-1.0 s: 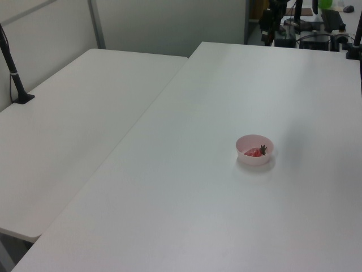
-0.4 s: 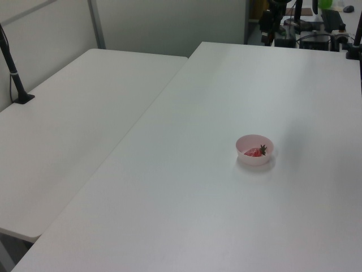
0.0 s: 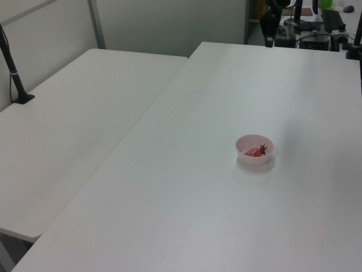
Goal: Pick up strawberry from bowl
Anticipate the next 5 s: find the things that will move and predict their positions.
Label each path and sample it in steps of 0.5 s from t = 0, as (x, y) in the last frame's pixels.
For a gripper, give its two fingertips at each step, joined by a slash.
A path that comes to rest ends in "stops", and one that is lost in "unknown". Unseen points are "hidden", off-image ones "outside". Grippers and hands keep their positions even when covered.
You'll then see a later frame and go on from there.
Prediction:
red strawberry: (255, 152) (255, 152) (255, 152) (255, 152) (255, 152) (255, 152) (255, 149) (253, 140) (263, 111) (275, 98) (283, 109)
gripper: (273, 37)/(270, 48) (272, 67)/(278, 78) (261, 97)/(263, 108) (260, 128)/(256, 141) (261, 139)/(257, 152) (260, 147)/(255, 160) (258, 151)/(255, 158) (255, 142)/(252, 149) (265, 111)/(263, 118) (279, 97)/(279, 102) (284, 110)/(283, 116)

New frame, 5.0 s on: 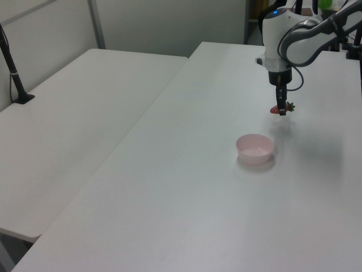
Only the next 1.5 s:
red strawberry: (282, 108) (287, 117) stops
gripper: (283, 110)/(283, 116) (282, 105)/(282, 118) (274, 82)/(269, 95) (272, 53)/(262, 66)

